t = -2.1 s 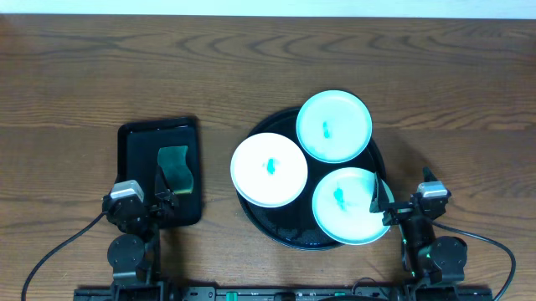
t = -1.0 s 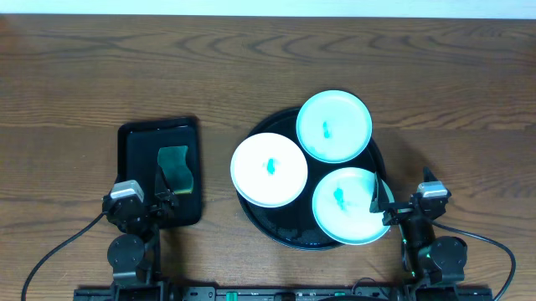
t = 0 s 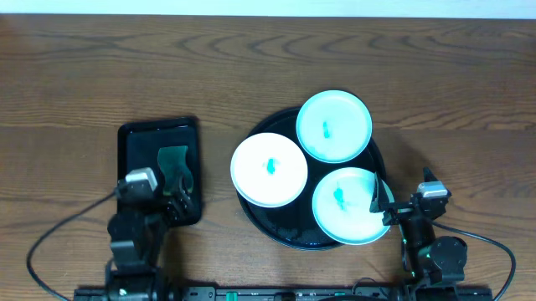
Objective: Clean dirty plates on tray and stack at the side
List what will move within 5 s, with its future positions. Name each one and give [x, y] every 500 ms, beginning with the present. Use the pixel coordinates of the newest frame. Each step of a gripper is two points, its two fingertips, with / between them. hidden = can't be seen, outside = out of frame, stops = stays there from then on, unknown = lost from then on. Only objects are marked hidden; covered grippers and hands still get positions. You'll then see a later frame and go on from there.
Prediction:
robot's left gripper: [148, 178]/[180, 174] [140, 164]/[175, 155] [142, 165]/[176, 155] [142, 164]/[176, 155] [141, 163]/[176, 153] [141, 163]/[176, 153] [138, 164]/[180, 152] [138, 164]/[180, 152] [138, 164]/[180, 152] [140, 163]/[177, 153] [155, 172]/[177, 166]
robot's right gripper: [377, 174]/[422, 169] [378, 174]/[422, 169] [379, 173]/[424, 170] [374, 164]/[418, 157] [360, 121]/[402, 122] [333, 155]/[372, 159] [311, 144]/[337, 143] [291, 168]/[315, 166] [296, 174]/[310, 174] [302, 172]/[302, 172] [302, 172]/[302, 172]

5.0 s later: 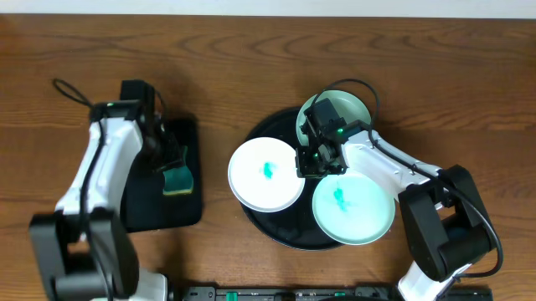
green and yellow sponge: [176, 170] [176, 170] [176, 170] [175, 170] [175, 171] [175, 171] [176, 169] [165, 151] [148, 124] [149, 127] [181, 149]
robot's left gripper: [155, 172]/[177, 166] [166, 169]/[183, 164] [171, 171]/[182, 168] [176, 173]/[179, 172] [163, 178]/[190, 170] [163, 173]/[185, 166] [176, 174]/[179, 174] [166, 146]/[168, 146] [142, 128]/[145, 127] [139, 128]/[142, 128] [173, 159]/[175, 158]

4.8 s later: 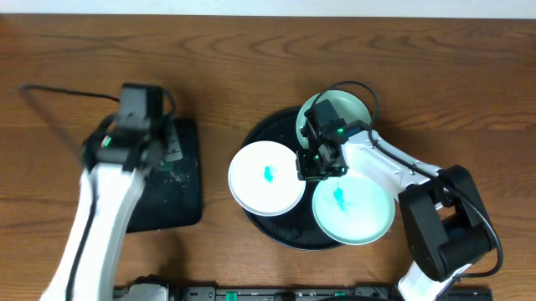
white plate: [267, 178] [267, 178] [267, 179] [268, 180] [268, 177] [267, 176] [266, 190] [271, 194] [274, 192] [274, 187] [271, 178]
mint green plate: [334, 126] [334, 126] [334, 126] [334, 126] [336, 128] [336, 128] [331, 130] [332, 130] [337, 134] [345, 138] [351, 145]
mint green plate: [353, 206] [353, 206] [353, 206] [353, 206] [352, 208] [352, 208] [347, 211] [349, 209] [353, 210] [350, 214] [340, 220]
green and yellow sponge: [156, 140] [219, 161] [251, 177] [265, 179] [286, 176] [258, 166] [250, 185] [271, 194] [287, 189] [289, 181] [267, 166]
robot's left gripper: [154, 145]/[156, 145] [212, 165]/[214, 164] [258, 181]/[260, 181] [262, 188]/[264, 188] [294, 179]/[296, 179] [252, 173]/[254, 172] [247, 195]/[250, 195] [274, 201]/[276, 201] [296, 195]/[297, 195] [302, 186]/[304, 186] [269, 165]/[270, 165]

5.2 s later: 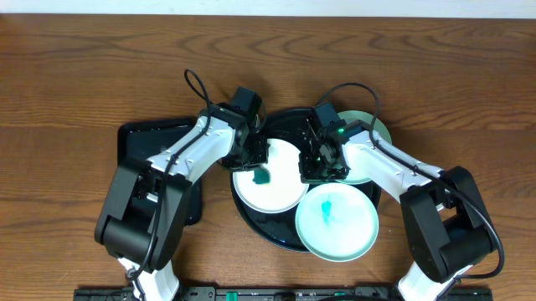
white plate: [271, 176] [271, 178] [271, 179] [271, 179] [275, 176] [289, 165] [296, 158] [297, 154] [299, 149] [303, 142] [310, 134]
green and yellow sponge: [260, 161] [234, 163] [210, 166] [186, 169] [170, 171] stops
robot's left gripper: [255, 167]/[257, 167] [237, 162]/[239, 162] [164, 162]/[166, 162] [160, 177]/[175, 171] [146, 174]/[178, 162] [139, 175]/[173, 161] stops
robot's right gripper: [307, 180]/[307, 180] [306, 179]/[306, 179] [306, 179]/[306, 179] [306, 179]/[306, 179] [305, 176]/[305, 176] [315, 168]/[315, 168] [333, 184]/[333, 184] [327, 134]/[327, 134] [329, 135]/[329, 135] [340, 124]/[340, 124] [320, 120]/[320, 120]

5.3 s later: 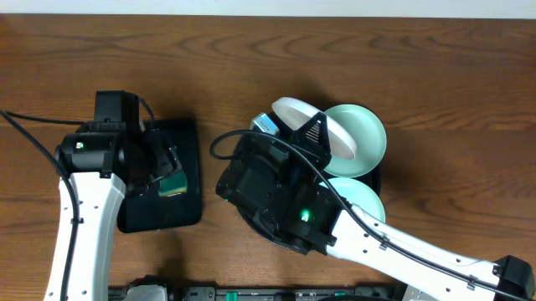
white plate: [314, 128] [317, 124] [332, 108] [432, 89] [445, 120] [450, 132] stops
mint green plate: [348, 140] [348, 140] [348, 140] [348, 140] [348, 140] [348, 140] [348, 140] [346, 138] [342, 132] [338, 126] [336, 124]
mint green plate: [343, 216] [343, 216] [343, 216] [343, 216] [343, 216] [343, 216] [343, 216] [340, 215] [331, 212] [322, 209] [303, 201]
robot's right gripper: [322, 116]/[322, 116] [308, 124]/[308, 124] [336, 115]/[336, 115] [471, 112]/[471, 112] [483, 152]/[483, 152] [471, 135]/[487, 163] [415, 105]/[449, 123] [380, 184]/[408, 204] [369, 227]/[375, 232] [364, 225]/[364, 225] [334, 210]/[334, 210]

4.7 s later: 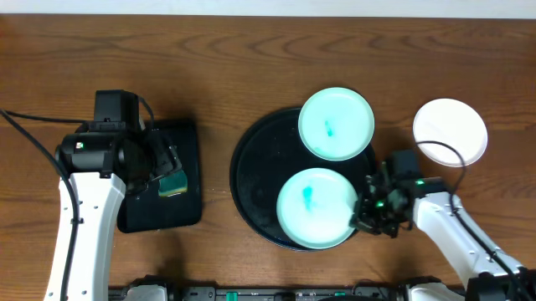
mint green plate: [318, 208] [293, 196] [287, 194] stops
green and yellow sponge: [170, 171] [170, 171] [170, 171] [170, 171] [165, 159] [142, 118] [146, 121] [151, 125] [162, 131] [200, 149] [223, 160]
robot's left gripper: [139, 176]/[173, 162] [141, 174]/[169, 163] [149, 171]/[170, 163] [162, 174]/[174, 170] [166, 167]/[168, 166] [140, 139]/[143, 138] [119, 141]/[121, 141] [122, 140]/[124, 139] [159, 142]/[161, 142] [187, 164]/[189, 163] [256, 165]/[257, 165]
robot's right gripper: [351, 224]/[351, 224] [327, 208]/[327, 208] [319, 205]/[319, 205] stops

